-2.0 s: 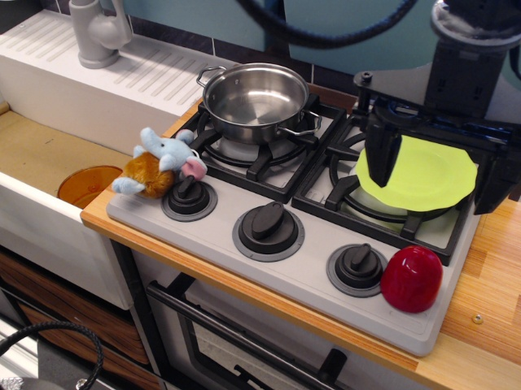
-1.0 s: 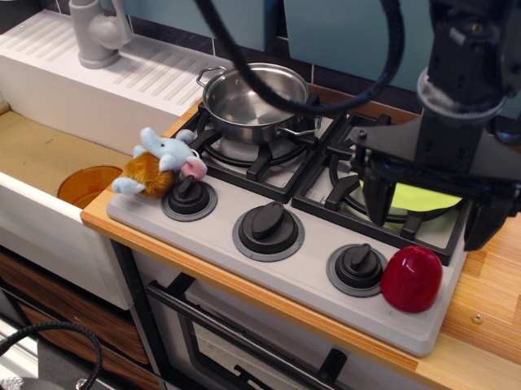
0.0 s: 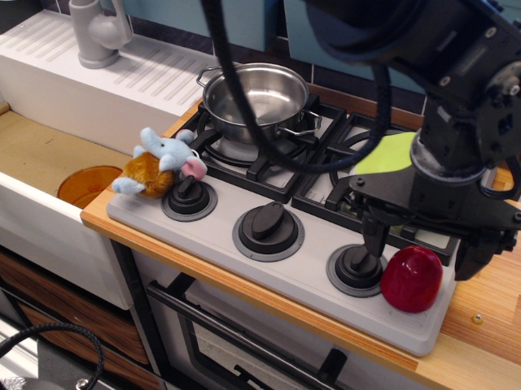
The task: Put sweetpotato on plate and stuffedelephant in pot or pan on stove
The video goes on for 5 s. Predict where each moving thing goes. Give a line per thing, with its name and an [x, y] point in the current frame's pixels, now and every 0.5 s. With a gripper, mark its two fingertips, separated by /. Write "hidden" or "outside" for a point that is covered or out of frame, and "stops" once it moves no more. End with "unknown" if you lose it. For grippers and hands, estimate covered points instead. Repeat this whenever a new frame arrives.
red toy sweet potato: [411, 279] [411, 279] [412, 279] [413, 280] [416, 284] [433, 256] [464, 207] [452, 121] [431, 111] [422, 136] [418, 156]
black robot gripper: [375, 256]/[461, 280] [376, 264]/[460, 288] [376, 272]/[459, 297] [375, 278]/[458, 302] [381, 284]/[451, 304] [397, 256]/[470, 277] [424, 207]/[505, 230] [415, 125]/[486, 144] [401, 115]/[461, 130] [392, 139]/[452, 155] [390, 152]/[462, 173]

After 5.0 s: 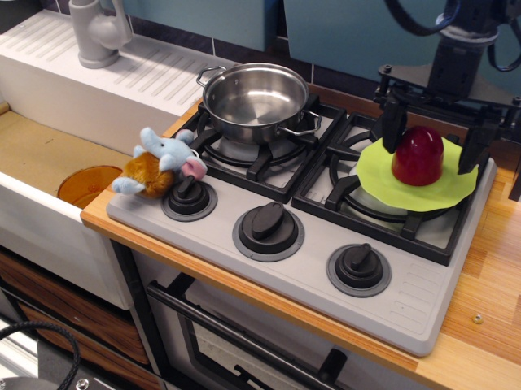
black robot gripper: [390, 152]/[462, 173] [397, 115]/[475, 139] [382, 96]/[465, 119] [309, 65]/[392, 89] [234, 73]/[310, 98] [174, 91]/[242, 116] [139, 101]/[201, 125] [119, 119]/[178, 141] [121, 135]/[177, 154] [122, 144]/[179, 162] [124, 154]/[181, 170]

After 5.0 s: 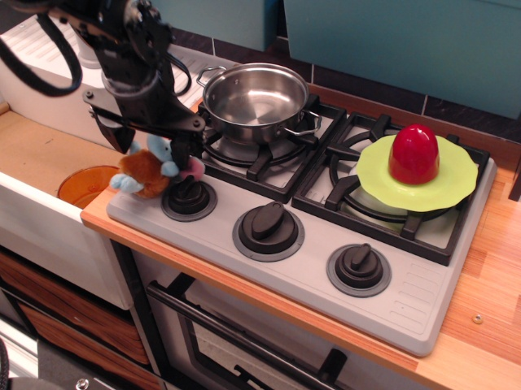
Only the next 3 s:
blue and brown stuffed elephant: [157, 165] [157, 168] [157, 172] [150, 128] [166, 50] [234, 55] [253, 97]
black robot gripper: [124, 154]/[181, 170] [129, 158]/[178, 174] [134, 163]/[175, 177] [125, 117]/[169, 133] [142, 37]/[189, 57] [210, 39]/[254, 55] [221, 57]/[284, 71]

